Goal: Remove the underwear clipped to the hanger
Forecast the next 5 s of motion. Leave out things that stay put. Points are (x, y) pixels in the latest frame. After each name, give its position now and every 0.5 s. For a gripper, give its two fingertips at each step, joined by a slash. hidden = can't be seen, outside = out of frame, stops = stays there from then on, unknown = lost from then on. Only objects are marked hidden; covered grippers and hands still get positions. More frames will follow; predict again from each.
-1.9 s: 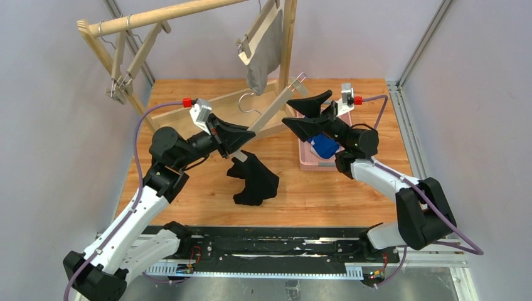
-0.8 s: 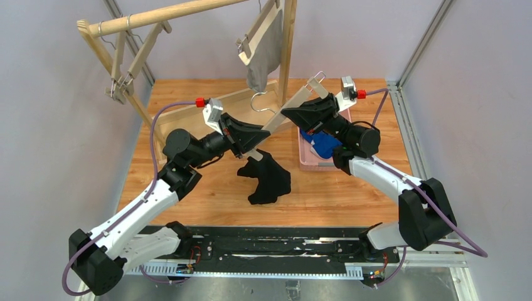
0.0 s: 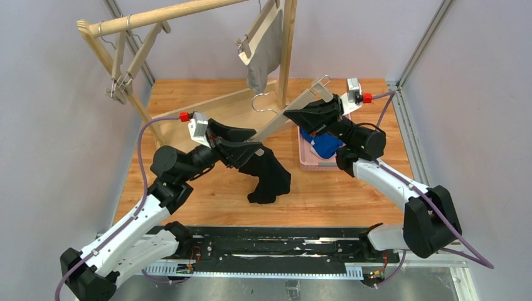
black underwear: (267, 175) (270, 174) (270, 175) (276, 190) (276, 190) (276, 190) (276, 190) (276, 190) (276, 190) (273, 191) (270, 193)
wooden clip hanger: (288, 114) (290, 115) (290, 115) (290, 114) (290, 114) (290, 115) (283, 115) (253, 117) (224, 119) (216, 107) (208, 93)
robot's left gripper: (256, 131)/(262, 142) (253, 131)/(262, 145) (263, 140)/(265, 144) (263, 140)/(266, 147) (264, 130)/(268, 141) (272, 138)/(273, 139) (271, 139)/(271, 140) (247, 136)/(248, 136) (213, 143)/(214, 144) (202, 139)/(202, 139) (205, 113)/(206, 113)
robot's right gripper: (286, 108)/(286, 107) (290, 110)/(290, 108) (290, 110)/(290, 108) (291, 109)/(291, 107) (290, 110)/(290, 108) (290, 111)/(290, 109) (289, 114)/(288, 107) (279, 126)/(285, 112) (266, 186)/(275, 171) (263, 203)/(270, 189) (263, 197)/(264, 196)

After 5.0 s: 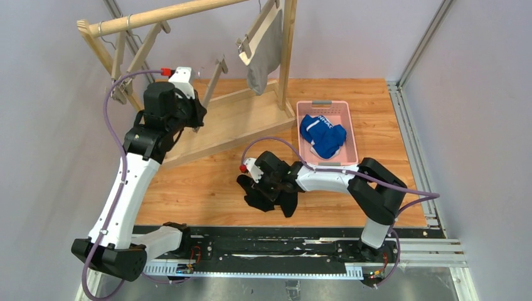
black underwear: (269, 193) (277, 175) (310, 118) (322, 125) (321, 137) (321, 140) stops
wooden clip hanger: (208, 91) (200, 67) (194, 53) (190, 48) (180, 41) (179, 38) (178, 40) (179, 45) (177, 45) stops
robot's left gripper: (204, 110)/(205, 110) (196, 89)/(197, 89) (190, 80)/(190, 80) (186, 75)/(187, 75) (178, 59)/(178, 59) (179, 55)/(179, 55) (166, 58)/(184, 59) (146, 55)/(170, 57) (204, 24)/(227, 33) (232, 19)/(254, 29) (242, 18)/(259, 25)
robot's right gripper: (263, 197)/(263, 196) (274, 164)/(275, 163) (319, 108)/(320, 108) (330, 111)/(330, 111) (320, 136)/(327, 134) (316, 136)/(331, 132) (314, 136)/(329, 132) (316, 135)/(331, 130) (319, 125)/(336, 121) (319, 135)/(336, 129) (313, 146)/(329, 138)

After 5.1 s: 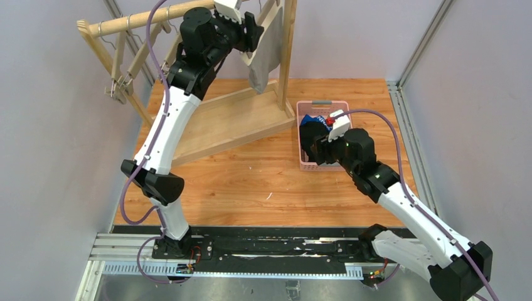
grey underwear with cream waistband: (265, 49) (264, 47) (267, 39) (265, 37) (261, 36) (250, 39) (241, 46) (236, 69) (235, 113) (250, 160) (260, 170)
wooden clip hanger: (258, 23) (258, 22) (259, 18) (256, 16) (251, 16) (239, 22) (229, 30) (227, 52) (231, 94) (245, 138) (256, 145)
robot's left gripper: (247, 21)/(263, 27) (248, 21)/(257, 24) (254, 28)/(256, 29) (255, 28)/(255, 28) (247, 25)/(248, 25) (231, 36)/(231, 36) (222, 39)/(223, 39) (220, 65)/(220, 66) (219, 113)/(220, 113) (232, 149)/(233, 150) (240, 157)/(241, 157)
robot's right gripper: (312, 147)/(328, 139) (307, 150)/(323, 142) (305, 151)/(321, 142) (305, 153)/(320, 145) (303, 157)/(318, 148) (301, 157)/(316, 149) (298, 159)/(313, 150) (295, 153)/(310, 144) (292, 134)/(310, 120) (303, 126)/(309, 109) (299, 139)/(299, 119)

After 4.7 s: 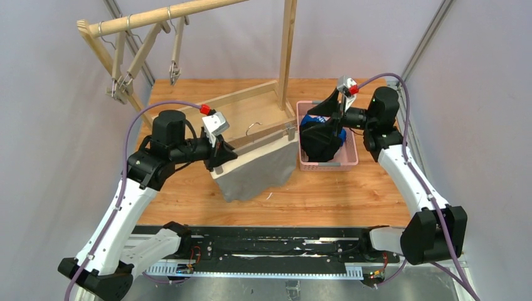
grey underwear with cream waistband: (258, 168) (262, 171) (262, 168) (226, 193) (231, 194) (239, 184) (253, 176) (265, 171) (270, 170) stops
wooden clip hanger: (254, 143) (257, 146) (259, 145) (261, 145) (259, 138) (260, 126) (273, 114) (284, 106) (289, 102) stops
robot's left gripper: (237, 154)/(237, 155) (241, 157)/(241, 158) (241, 157)/(241, 157) (242, 156)/(242, 156) (241, 151)/(241, 151) (244, 140)/(244, 141) (257, 133)/(257, 133) (265, 124)/(265, 124) (272, 124)/(272, 125) (273, 121)/(274, 122) (271, 120)/(275, 126)
robot's right gripper: (303, 131)/(307, 113) (294, 143)/(292, 124) (292, 140)/(292, 129) (292, 140)/(291, 129) (294, 137)/(298, 120) (300, 132)/(307, 121) (291, 115)/(292, 103) (291, 111)/(292, 97) (290, 102)/(290, 91) (289, 96)/(289, 94) (288, 99)/(288, 97)

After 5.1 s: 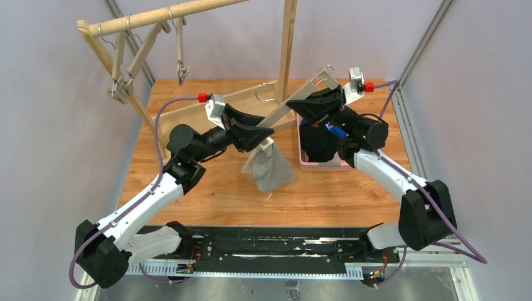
grey underwear with cream waistband: (269, 167) (272, 166) (273, 171) (275, 180) (276, 184) (276, 184) (276, 184) (276, 184) (276, 184) (276, 184) (266, 184)
wooden clip hanger: (293, 102) (296, 103) (299, 105) (300, 105) (300, 106) (300, 106) (299, 107) (278, 105) (227, 98) (234, 87) (234, 63)
robot's left gripper: (269, 121)/(273, 129) (255, 121)/(264, 136) (258, 122)/(268, 138) (270, 134)/(270, 135) (268, 122)/(271, 135) (274, 123)/(276, 132) (277, 132)/(277, 132) (264, 130)/(264, 130) (219, 122)/(219, 123) (228, 108)/(228, 108) (228, 85)/(228, 85)
robot's right gripper: (288, 99)/(288, 97) (291, 100)/(291, 98) (296, 103)/(296, 101) (297, 102)/(297, 100) (297, 104)/(296, 102) (296, 105)/(296, 103) (296, 106)/(295, 104) (288, 122)/(289, 104) (269, 163)/(280, 146) (273, 189)/(284, 174) (268, 190)/(270, 188)

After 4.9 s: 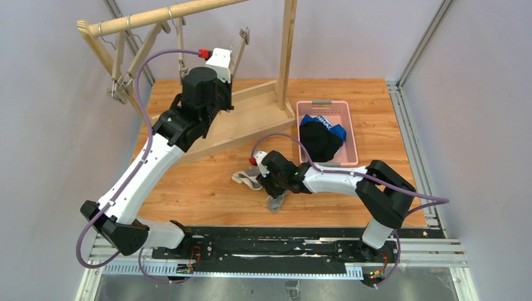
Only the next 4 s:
grey underwear with cream waistband: (265, 185) (270, 176) (299, 143) (321, 125) (322, 131) (322, 138) (325, 141) (329, 141) (331, 141)
wooden clip hanger: (235, 66) (225, 45) (221, 37) (218, 34) (217, 33) (217, 32) (212, 33) (207, 33) (208, 36)
robot's left gripper: (229, 88)/(229, 88) (219, 66)/(219, 66) (215, 63)/(215, 63) (209, 55)/(210, 55) (210, 41)/(210, 41) (214, 46)/(217, 46) (200, 54)/(210, 54) (189, 71)/(200, 72) (192, 111)/(200, 113)
robot's right gripper: (268, 192)/(273, 187) (278, 179)/(279, 178) (316, 133)/(317, 132) (346, 112)/(348, 112) (336, 130)/(337, 130) (331, 135)/(333, 135) (321, 132)/(339, 127) (331, 115)/(351, 111) (337, 123)/(359, 120)

